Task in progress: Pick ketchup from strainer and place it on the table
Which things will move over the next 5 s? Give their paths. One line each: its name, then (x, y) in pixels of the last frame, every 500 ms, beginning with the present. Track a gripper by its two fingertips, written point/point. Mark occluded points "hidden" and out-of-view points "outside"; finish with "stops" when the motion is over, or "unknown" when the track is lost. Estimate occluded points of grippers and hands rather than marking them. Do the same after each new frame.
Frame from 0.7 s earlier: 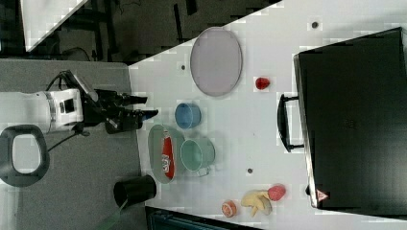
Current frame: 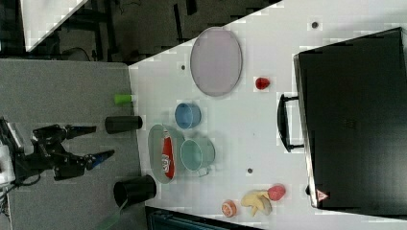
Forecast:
red ketchup bottle: (167, 156) (167, 156) (167, 156) (167, 156) (167, 156) (167, 154) (167, 151) (158, 147) (145, 142) (131, 137) (136, 119)
black robot gripper: (96, 129)/(114, 152) (103, 144)/(117, 158) (109, 160)/(121, 163) (128, 168)/(136, 166) (156, 167)/(163, 165) (162, 165)/(167, 163) (169, 163)/(172, 162) (163, 160)/(165, 159) (149, 155)/(152, 155) (135, 151)/(138, 151) (140, 136)/(144, 136)

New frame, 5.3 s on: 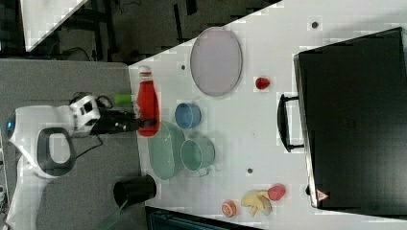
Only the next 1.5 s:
red ketchup bottle: (148, 104) (183, 97) (214, 111) (231, 119)
black robot gripper: (151, 122)/(156, 122) (185, 118)/(191, 118) (214, 130)/(220, 131) (230, 136)/(237, 138)

